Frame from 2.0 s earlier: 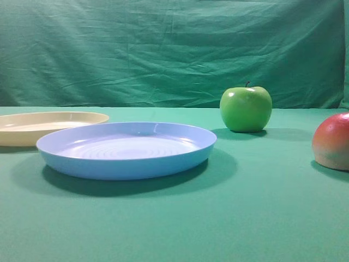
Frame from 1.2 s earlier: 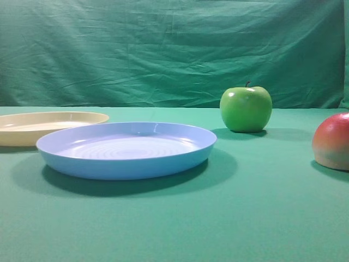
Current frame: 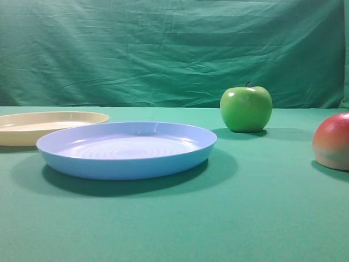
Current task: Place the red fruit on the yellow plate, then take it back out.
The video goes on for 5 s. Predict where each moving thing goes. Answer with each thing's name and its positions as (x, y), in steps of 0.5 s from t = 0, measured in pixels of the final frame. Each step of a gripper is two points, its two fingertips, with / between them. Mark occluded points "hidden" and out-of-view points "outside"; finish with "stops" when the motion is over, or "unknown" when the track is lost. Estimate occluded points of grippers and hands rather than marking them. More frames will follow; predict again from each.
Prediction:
red fruit: (344, 141) (344, 141) (344, 141) (344, 141) (344, 141) (341, 135) (335, 126) hidden hidden (86, 53) (58, 101)
black robot gripper: outside outside outside outside (331, 117)/(348, 108) (322, 139)/(348, 127) (323, 145)/(348, 130) outside outside (71, 58)/(104, 49) (37, 103)/(81, 95)

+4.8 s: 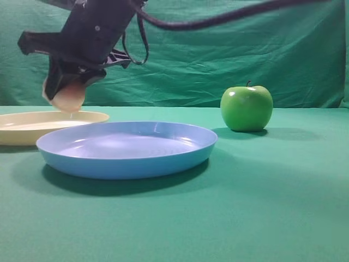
red fruit: (64, 93) (50, 113) stops
black robot gripper: (50, 99)/(83, 87) (19, 108)/(77, 106) (56, 24)/(91, 34) outside outside outside outside outside outside outside outside

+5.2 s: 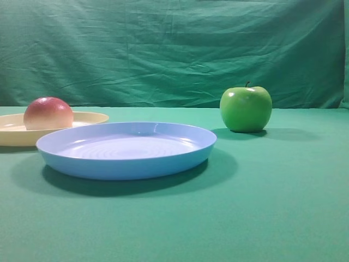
black robot gripper: outside outside outside outside outside outside outside (182, 20)/(191, 22) (116, 39)/(147, 47) (46, 68)/(99, 76) (24, 106)/(78, 102)

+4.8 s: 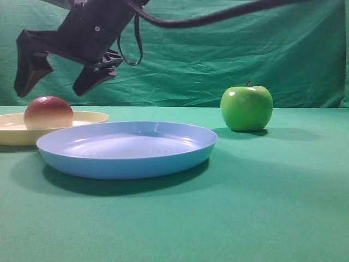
red fruit: (49, 115) (55, 115) (74, 43) hidden hidden (348, 63) (348, 93) (348, 112) (348, 125) (348, 137) (348, 141)
black robot gripper: (21, 96)/(79, 95) (32, 126)/(77, 116) (56, 52)/(94, 44) outside outside (348, 80)/(348, 65) (348, 111)/(348, 97) outside outside outside outside

